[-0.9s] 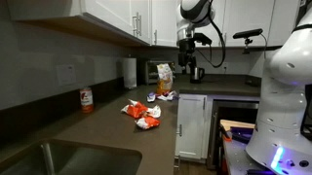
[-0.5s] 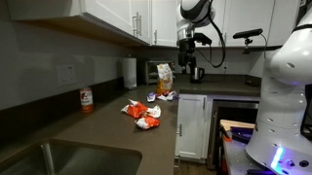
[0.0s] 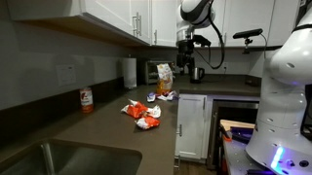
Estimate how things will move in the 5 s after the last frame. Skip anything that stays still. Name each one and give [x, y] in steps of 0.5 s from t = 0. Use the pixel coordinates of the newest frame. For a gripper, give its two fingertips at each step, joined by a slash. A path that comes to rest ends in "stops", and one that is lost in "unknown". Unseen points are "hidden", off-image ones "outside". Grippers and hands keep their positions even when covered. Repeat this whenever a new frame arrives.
purple and white crumpled wrapper: [172, 97] [172, 97] [172, 97] [172, 97] [172, 97] [173, 98] [174, 97] [176, 95] [178, 90] [174, 91] [166, 94]
gripper: [191, 76]/[183, 76] [182, 81]/[174, 81] [177, 85]/[170, 88] [173, 88]/[168, 93] [173, 88]/[168, 94] [174, 92]/[169, 98] [173, 96]/[170, 100] [173, 97]/[172, 99] [177, 91]/[176, 93] [175, 89]/[173, 90] [165, 94]/[163, 95]

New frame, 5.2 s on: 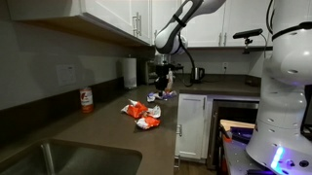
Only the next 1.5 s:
purple and white crumpled wrapper: [162, 96] [162, 105] stops
gripper: [162, 96]/[161, 96] [162, 95]/[158, 97] [167, 85]/[160, 89] [174, 76]/[168, 78]

